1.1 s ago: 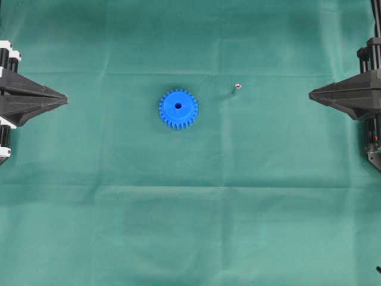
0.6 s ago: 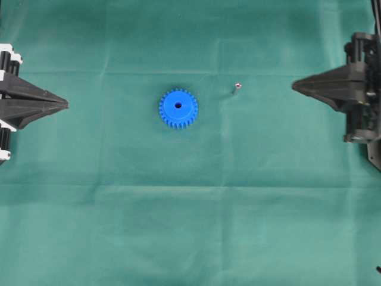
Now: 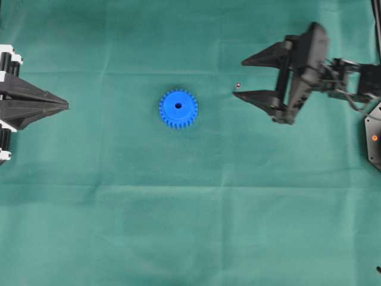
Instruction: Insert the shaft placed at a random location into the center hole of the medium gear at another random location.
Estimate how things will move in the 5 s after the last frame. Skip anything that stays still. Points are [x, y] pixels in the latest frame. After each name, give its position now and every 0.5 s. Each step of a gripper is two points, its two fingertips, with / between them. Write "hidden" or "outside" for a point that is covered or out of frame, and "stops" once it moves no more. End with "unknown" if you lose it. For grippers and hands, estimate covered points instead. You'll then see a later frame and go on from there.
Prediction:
small metal shaft: [236, 89] [236, 89] [236, 89] [236, 86] [234, 84] [229, 82] [200, 89] [178, 94] [179, 100] stops
robot's right gripper: [232, 94]/[240, 60] [227, 98]/[235, 68] [231, 87]/[233, 79] [231, 85]/[233, 80] [236, 77]/[237, 71] [229, 76]/[230, 70] [190, 87]/[191, 81] [169, 92]/[170, 86] [170, 99]/[171, 93] stops

